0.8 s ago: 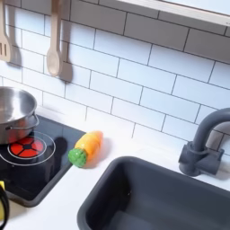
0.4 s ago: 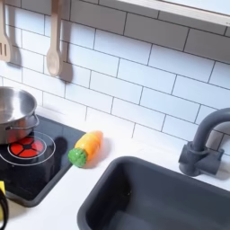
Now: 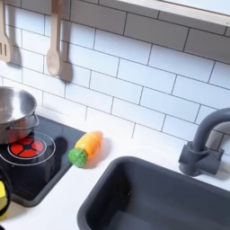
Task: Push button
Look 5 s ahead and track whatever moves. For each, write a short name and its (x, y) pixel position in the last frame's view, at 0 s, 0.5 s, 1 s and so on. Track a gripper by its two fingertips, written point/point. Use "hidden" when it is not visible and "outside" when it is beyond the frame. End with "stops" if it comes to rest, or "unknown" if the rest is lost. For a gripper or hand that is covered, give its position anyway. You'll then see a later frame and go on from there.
black robot gripper: outside outside (19, 180)/(11, 181) (22, 152)/(14, 152) (25, 109)/(18, 109) (23, 77)/(16, 77) (20, 47)/(13, 47) outside outside outside outside

